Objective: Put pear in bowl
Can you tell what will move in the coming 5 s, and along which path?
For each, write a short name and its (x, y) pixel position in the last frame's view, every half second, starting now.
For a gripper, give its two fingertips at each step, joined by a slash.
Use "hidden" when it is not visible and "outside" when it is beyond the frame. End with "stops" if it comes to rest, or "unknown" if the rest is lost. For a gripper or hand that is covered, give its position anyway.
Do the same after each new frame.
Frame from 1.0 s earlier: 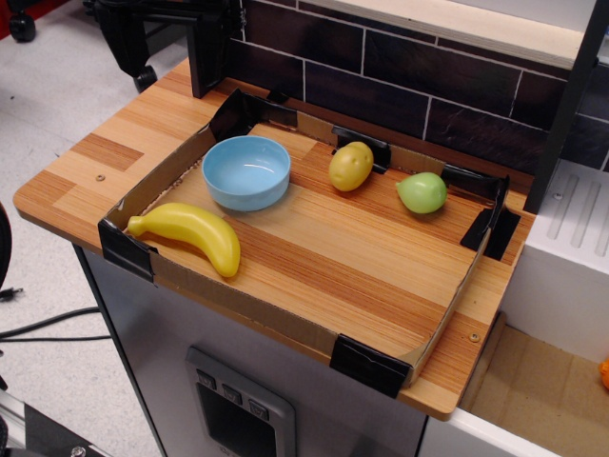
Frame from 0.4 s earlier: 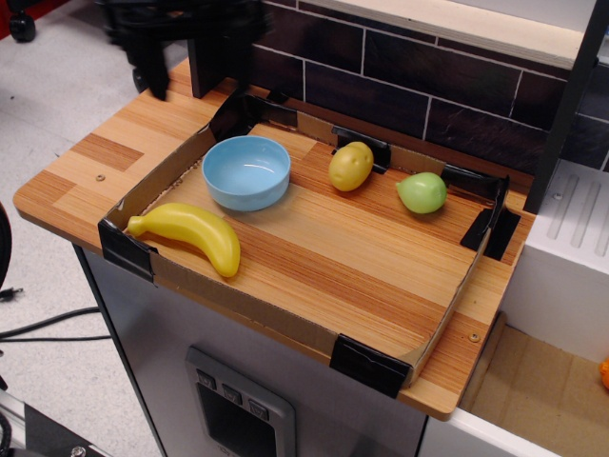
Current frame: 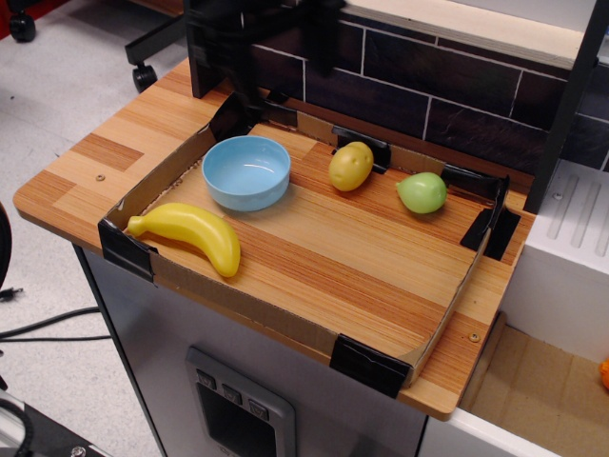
green pear: (422, 192) (422, 192) (422, 192) (422, 194) (417, 198) (403, 184) (388, 148) (308, 110) (222, 99) (255, 179) (259, 177)
black robot gripper: (254, 105)/(324, 74) (332, 146)/(385, 109) (376, 176)/(419, 136) (394, 202)/(437, 164) (408, 225)/(449, 189) (401, 221)/(437, 194) (380, 186)/(425, 160) (299, 149)/(344, 123) (218, 136)/(255, 116) (229, 140)/(285, 111) (229, 121)/(286, 91)

